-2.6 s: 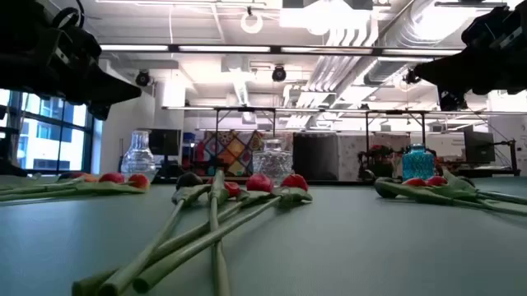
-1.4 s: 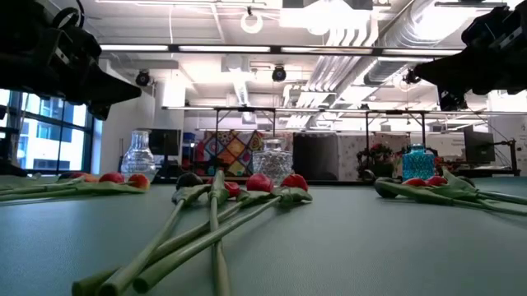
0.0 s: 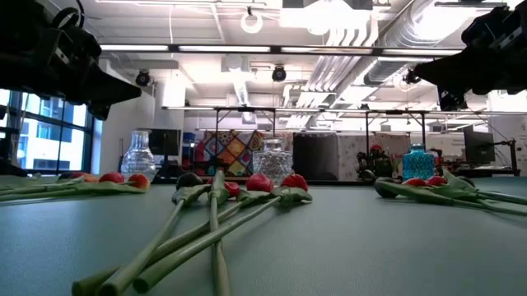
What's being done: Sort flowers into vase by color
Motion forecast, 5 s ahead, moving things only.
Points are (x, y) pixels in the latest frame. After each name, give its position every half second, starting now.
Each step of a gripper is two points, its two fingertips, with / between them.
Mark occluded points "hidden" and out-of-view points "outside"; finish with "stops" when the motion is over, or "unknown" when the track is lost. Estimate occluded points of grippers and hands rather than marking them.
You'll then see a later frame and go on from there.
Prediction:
orange-yellow tulip: (86, 188) (86, 188) (86, 188) (86, 188) (86, 188) (86, 188) (88, 188) (94, 188) (194, 108) (253, 58) (266, 60)
robot's left gripper: (140, 93)/(140, 93) (141, 89)/(141, 89) (147, 73)/(147, 73) (149, 67)/(148, 65) (157, 86)/(160, 78) (136, 144)/(141, 141) (117, 185)/(124, 183) (127, 190)/(128, 190) (224, 94)/(224, 94) (254, 24)/(254, 24) (270, 25)/(270, 25)
robot's right gripper: (413, 74)/(413, 74) (413, 74)/(413, 74) (410, 54)/(410, 54) (407, 44)/(407, 44) (374, 61)/(374, 61) (368, 57)/(368, 57) (372, 69)/(378, 75) (370, 68)/(379, 76) (372, 70)/(377, 75) (375, 72)/(378, 74) (382, 68)/(383, 69)

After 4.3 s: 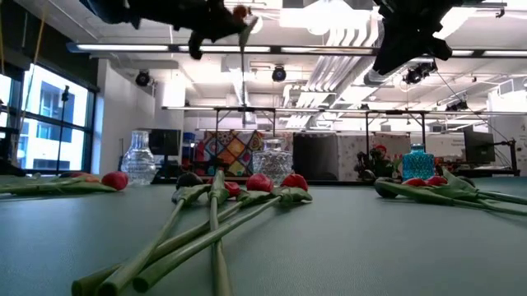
orange-yellow tulip: (244, 59) (263, 57) (269, 67) (270, 92) (266, 104) (262, 108) stops
robot's left gripper: (248, 27)/(248, 27) (267, 24)/(267, 24) (274, 28)/(274, 28) (273, 55)/(274, 54) (265, 66)/(270, 60) (255, 61)/(261, 55) (252, 65)/(257, 59) (214, 73)/(219, 66) (165, 137)/(173, 131) (194, 158)/(202, 150) (187, 138)/(195, 128)
robot's right gripper: (375, 72)/(379, 75) (379, 69)/(381, 70) (381, 69)/(382, 69) (380, 70)/(381, 70) (380, 70)/(381, 70) (380, 70)/(381, 70) (379, 71)/(380, 72) (379, 74)/(380, 75) (379, 74)/(380, 74) (383, 85)/(384, 86) (341, 117)/(343, 119)

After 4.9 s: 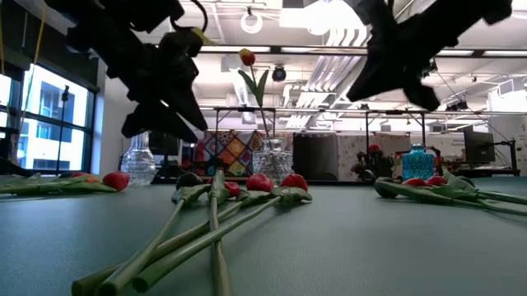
orange tulip: (245, 219) (245, 219) (248, 217) (278, 182) (309, 123) (300, 84) (291, 45) (282, 52) (278, 68) (276, 98) (278, 109)
robot's left gripper: (195, 141)/(204, 130) (172, 133)/(179, 123) (153, 140)/(159, 131) (155, 139)/(160, 131) (159, 138)/(165, 130) (170, 132)/(176, 123) (172, 129)/(179, 119) (172, 129)/(180, 119) (175, 130)/(183, 121) (179, 132)/(187, 124) (178, 133)/(186, 124)
robot's right gripper: (345, 101)/(346, 103) (299, 153)/(316, 167) (288, 186)/(306, 195) (288, 188)/(292, 190) (291, 78)/(291, 78) (298, 3)/(298, 3) (291, 7)/(291, 7) (279, 12)/(279, 12) (275, 27)/(275, 27) (274, 52)/(281, 59) (304, 57)/(316, 68)

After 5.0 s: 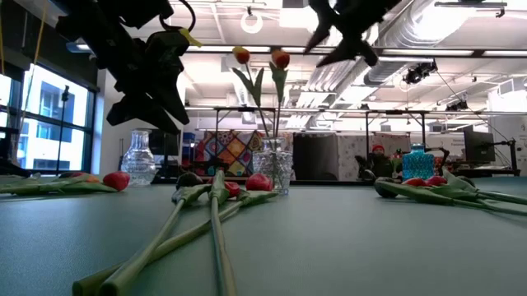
orange tulip: (465, 195) (465, 195) (465, 195) (463, 195) (460, 193) (434, 174) (389, 125) (358, 86) (327, 80) (295, 74) (277, 72)
dark purple tulip: (443, 198) (443, 198) (443, 198) (443, 198) (442, 198) (431, 198) (421, 198) stops
robot's right gripper: (304, 57)/(316, 68) (387, 134)/(399, 137) (420, 181)/(428, 183) (412, 189)/(420, 190) (416, 189)/(418, 190) (373, 161)/(373, 161) (325, 96)/(325, 96) (334, 22)/(334, 22) outside (286, 7)/(286, 7) (273, 29)/(274, 30)

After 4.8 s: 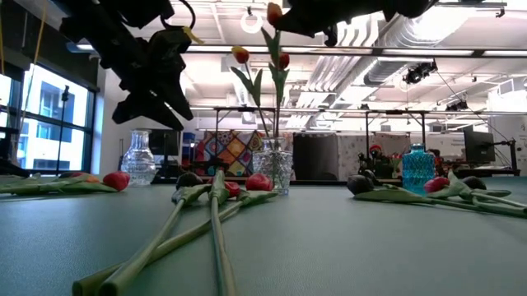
orange tulip: (277, 70) (278, 75) (279, 80) (278, 86) (283, 102) stops
orange tulip: (43, 187) (43, 187) (43, 187) (43, 187) (43, 187) (43, 187) (43, 187) (44, 187) (49, 186) (58, 184) (100, 136)
red tulip: (64, 187) (64, 187) (64, 187) (64, 187) (64, 187) (64, 187) (64, 187) (65, 187) (68, 187) (73, 188) (83, 189)
robot's left gripper: (182, 129)/(190, 120) (147, 123)/(153, 117) (126, 126)/(131, 122) (125, 125)/(131, 121) (123, 123)/(129, 119) (90, 144)/(98, 141) (70, 174)/(79, 173) (64, 186)/(73, 186) (79, 184)/(80, 184) (90, 180)/(90, 180) (162, 121)/(162, 121)
robot's right gripper: (275, 27)/(275, 27) (271, 24)/(277, 32) (279, 44)/(288, 52) (278, 33)/(291, 49) (288, 45)/(304, 68) (299, 39)/(316, 60) (302, 44)/(321, 64) (301, 40)/(319, 61) (306, 45)/(324, 65) (304, 32)/(321, 56) outside

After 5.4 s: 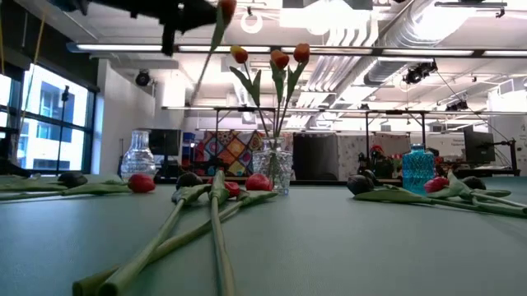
orange tulip: (212, 49) (243, 43) (258, 48) (260, 61) (262, 74) (258, 87) (249, 93) stops
robot's left gripper: (226, 18)/(226, 18) outside outside (259, 12)/(259, 12) (258, 47)/(262, 41) (253, 49)/(261, 34) (245, 53)/(253, 38) (244, 39)/(253, 27) (197, 43)/(207, 32) (162, 92)/(173, 81) (147, 116)/(161, 105)
robot's right gripper: outside outside outside/(362, 1) outside/(364, 2) outside/(366, 7) outside/(366, 10) outside/(367, 13) outside/(367, 14) (369, 12)/(388, 33) (371, 45)/(393, 57) (371, 64)/(395, 74)

